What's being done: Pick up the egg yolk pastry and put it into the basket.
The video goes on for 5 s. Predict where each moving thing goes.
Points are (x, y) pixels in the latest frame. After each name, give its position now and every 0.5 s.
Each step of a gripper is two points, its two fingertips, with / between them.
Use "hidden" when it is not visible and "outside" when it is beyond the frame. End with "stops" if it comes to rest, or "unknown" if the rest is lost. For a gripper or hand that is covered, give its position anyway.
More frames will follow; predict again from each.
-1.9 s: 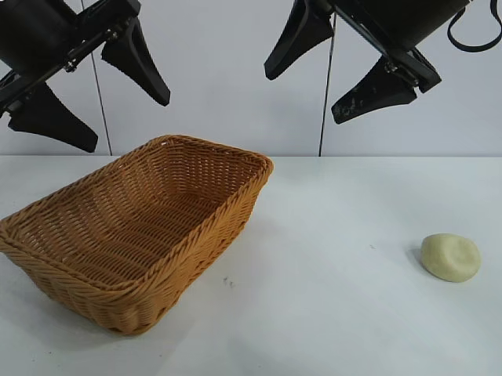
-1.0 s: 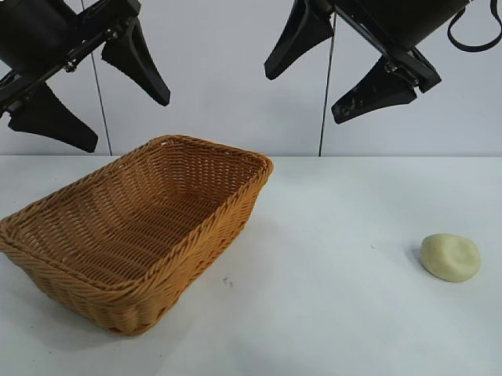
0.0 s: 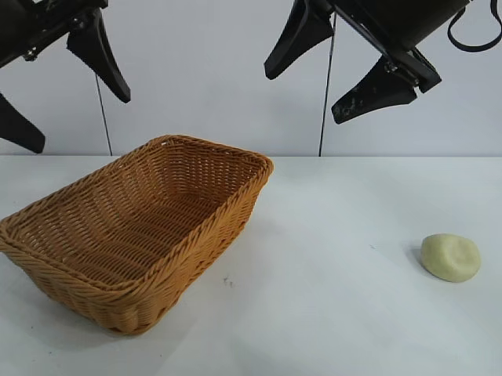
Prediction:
brown wicker basket: (136, 232) (136, 232) (136, 232) (136, 232) (136, 232) (141, 230) (158, 224) (187, 216) (209, 216) (219, 228) (220, 236)
robot's left gripper: (20, 158)/(90, 125) outside/(55, 142) outside/(59, 218) (33, 302)/(92, 260) (31, 307)/(84, 267) (54, 294)/(65, 285) (67, 254)/(79, 246) (69, 224)/(81, 220) (111, 210)/(122, 208) (111, 234)/(121, 233) (93, 234)/(139, 227)

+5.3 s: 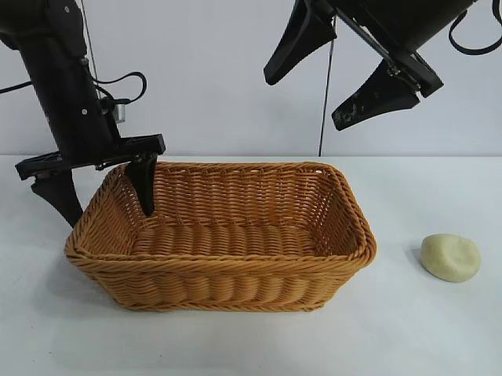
robot's left gripper: (87, 200)/(137, 193) (54, 124)/(104, 123) outside/(31, 117) outside outside stops
robot's right gripper: (283, 97)/(325, 126) (283, 98)/(325, 126) (284, 98)/(326, 127) (284, 99)/(326, 127) (284, 99)/(326, 127) (284, 99)/(326, 127) (296, 110)/(339, 134) (392, 124)/(443, 131) (423, 189)/(472, 196) (434, 258)/(483, 259) (443, 271)/(469, 272)

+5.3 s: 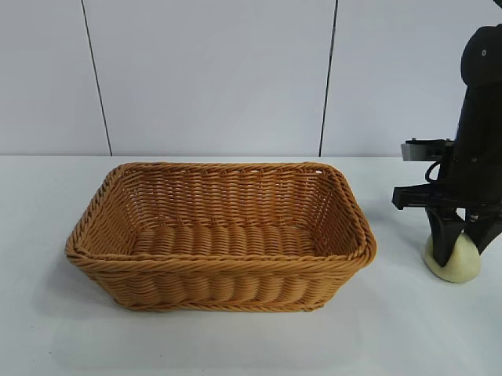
pale yellow egg yolk pastry: (453, 257) (398, 215) (344, 173) (289, 131) (265, 175) (241, 223) (231, 244) stops
robot's right gripper: (452, 260)/(463, 261) (459, 152)/(470, 153) (391, 123)/(401, 123) (243, 175)/(253, 174) (219, 234)/(241, 230) (210, 162)/(254, 156) (346, 133)/(388, 131) (446, 128)/(492, 130) (470, 171)/outside outside outside

